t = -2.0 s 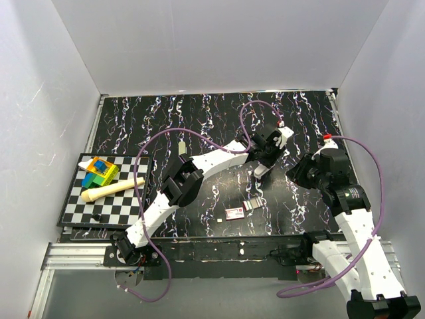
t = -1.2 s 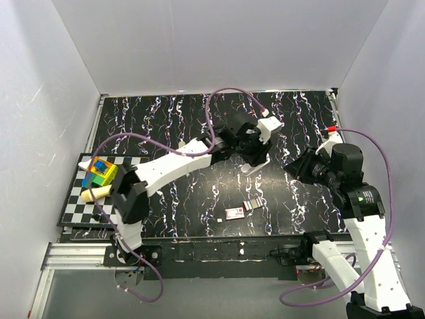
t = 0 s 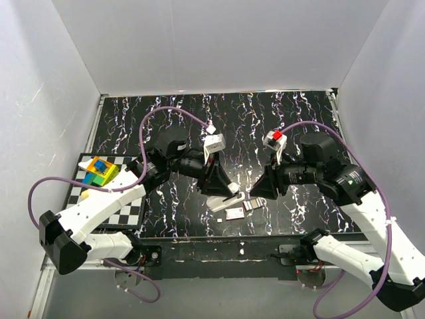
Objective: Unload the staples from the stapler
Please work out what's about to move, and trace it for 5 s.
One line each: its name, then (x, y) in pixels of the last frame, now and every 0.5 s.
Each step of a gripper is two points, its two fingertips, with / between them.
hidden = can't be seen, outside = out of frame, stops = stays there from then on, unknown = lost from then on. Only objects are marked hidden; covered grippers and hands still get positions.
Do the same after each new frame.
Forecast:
white stapler: (226, 199) (223, 202) (222, 202) (222, 202) (219, 200) (216, 198) (214, 198) (213, 197) (213, 192) (212, 184) (208, 176)
robot's left gripper: (233, 188)/(233, 194) (232, 193)/(231, 198) (231, 193)/(230, 198) (232, 192)/(231, 197) (230, 188)/(229, 194) (227, 185)/(228, 191) (225, 184)/(226, 190) (222, 180)/(223, 185) (219, 167)/(221, 173) (215, 160)/(218, 166) (208, 153)/(212, 157)
robot's right gripper: (249, 192)/(253, 186) (241, 195)/(243, 188) (235, 198)/(237, 190) (232, 198)/(232, 195) (232, 196)/(232, 196) (230, 196)/(230, 196) (227, 196)/(227, 196) (226, 201)/(226, 201) (230, 215)/(230, 215) (236, 207)/(236, 207) (234, 188)/(234, 188)

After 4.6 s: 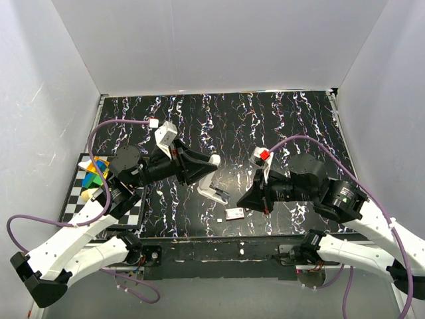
white stapler: (211, 182) (207, 174) (203, 167) (203, 165) (201, 165) (198, 168) (198, 167) (195, 162) (200, 171) (205, 183) (207, 187)
robot's left gripper: (214, 158)/(217, 164) (205, 151)/(210, 154) (199, 145)/(205, 147) (198, 141)/(204, 143) (200, 139)/(206, 140) (198, 144)/(204, 145) (197, 146)/(203, 147) (192, 144)/(197, 145) (199, 155)/(203, 159) (210, 168)/(211, 173) (213, 171)/(213, 177)
robot's right gripper: (237, 203)/(237, 203) (230, 182)/(230, 182) (217, 162)/(217, 162) (206, 165)/(206, 165) (204, 172)/(204, 172) (199, 177)/(199, 177) (203, 177)/(203, 177) (226, 174)/(226, 174) (233, 188)/(233, 188) (225, 192)/(225, 192) (218, 191)/(218, 191)

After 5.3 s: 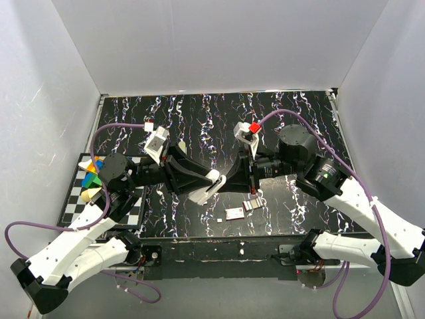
white stapler: (207, 187) (210, 193) (212, 194) (206, 161) (202, 148) (200, 144) (199, 151) stops
robot's left gripper: (214, 174)/(214, 181) (220, 182)/(219, 189) (217, 179)/(218, 186) (205, 148)/(211, 151) (199, 137)/(206, 137) (196, 134)/(203, 133) (195, 143)/(201, 143) (190, 143)/(201, 142) (190, 138)/(206, 137) (191, 133)/(210, 136) (173, 155)/(191, 166)
robot's right gripper: (216, 188)/(216, 188) (217, 195)/(217, 195) (222, 195)/(222, 195) (237, 186)/(237, 186) (242, 186)/(242, 186) (240, 189)/(244, 187) (239, 191)/(243, 189) (237, 193)/(242, 191) (236, 196)/(242, 193) (236, 204)/(243, 199) (229, 203)/(235, 194)

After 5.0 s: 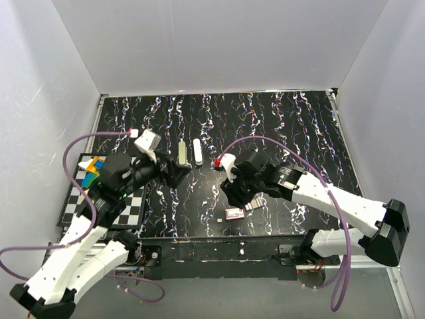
robot's left gripper: (172, 156)/(191, 167) (164, 165)/(183, 178) (160, 165)/(180, 178) (159, 166)/(180, 179) (159, 166)/(180, 179) (159, 166)/(180, 179) (159, 166)/(180, 179) (159, 166)/(180, 179) (157, 165)/(179, 177) stops
robot's right gripper: (229, 203)/(235, 194) (221, 202)/(222, 190) (211, 204)/(210, 193) (206, 206)/(204, 195) (207, 208)/(205, 198) (206, 207)/(204, 199) (204, 204)/(203, 201) (203, 199)/(203, 199) (211, 188)/(211, 188) (240, 192)/(240, 192) (254, 198)/(254, 198)

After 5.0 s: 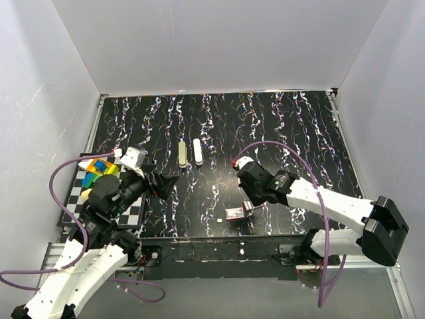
robot's right gripper: (254, 198)/(254, 198) (258, 200)/(258, 200) (254, 202)/(254, 201) (253, 200)/(253, 200) (252, 200)/(254, 199) (252, 200)/(254, 199) (251, 200)/(255, 199) (242, 191)/(246, 190) (223, 213)/(226, 205) (222, 220)/(222, 211) (219, 226)/(218, 217)

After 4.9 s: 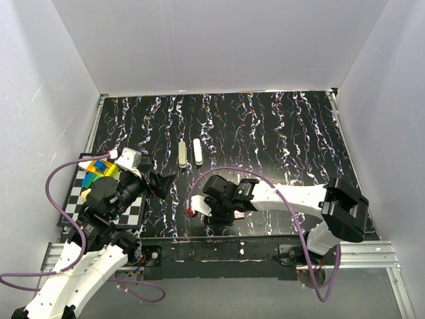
robot's right gripper: (219, 225)/(218, 216) (220, 228)/(218, 219) (219, 227)/(217, 219) (218, 224)/(218, 219) (217, 220)/(217, 218) (221, 204)/(221, 202) (242, 200)/(243, 199) (252, 202)/(253, 201) (253, 202)/(255, 201) stops

